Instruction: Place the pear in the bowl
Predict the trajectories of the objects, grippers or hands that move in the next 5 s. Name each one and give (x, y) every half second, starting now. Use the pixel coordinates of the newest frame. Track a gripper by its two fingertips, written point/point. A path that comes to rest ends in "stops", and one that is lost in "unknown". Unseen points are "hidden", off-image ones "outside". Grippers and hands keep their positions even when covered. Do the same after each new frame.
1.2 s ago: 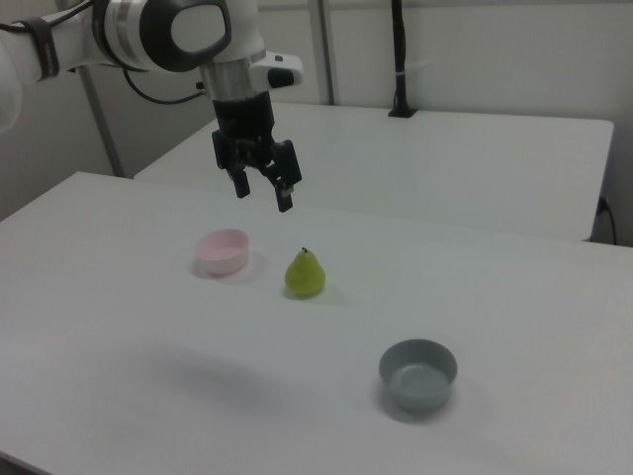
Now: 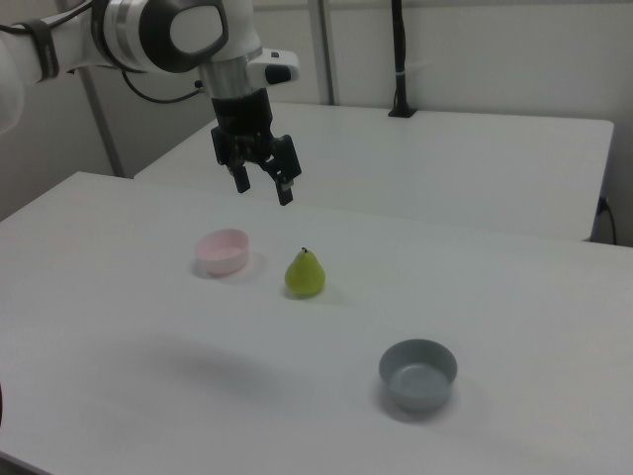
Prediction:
green pear: (305, 274) (305, 274) (305, 274) (305, 274) (305, 274) (306, 274) (305, 259) (283, 240) (245, 221) (218, 212) (224, 233)
gripper: (286, 202)/(248, 191) (279, 195)/(240, 187) (269, 204)/(232, 200) (293, 227)/(256, 224) (312, 253)/(275, 251) (319, 275)/(286, 273) (316, 273)/(289, 271) (312, 218)/(284, 215) (267, 210)/(241, 207) (225, 220)/(200, 217) (231, 242)/(205, 240)

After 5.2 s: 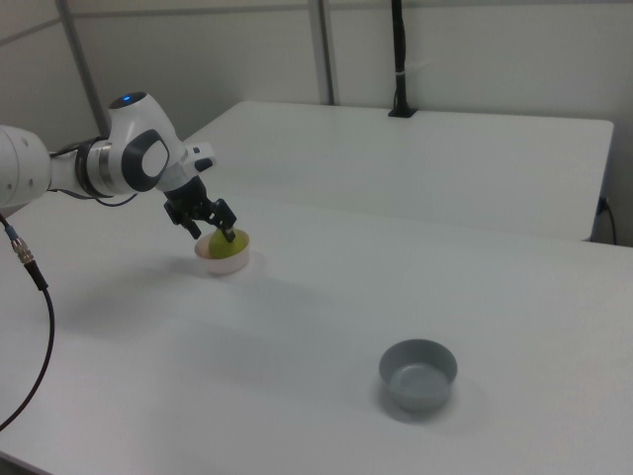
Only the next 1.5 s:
gripper: (231, 240)/(200, 237) (245, 187)/(211, 180) (302, 200)/(261, 188) (304, 206)/(262, 195)

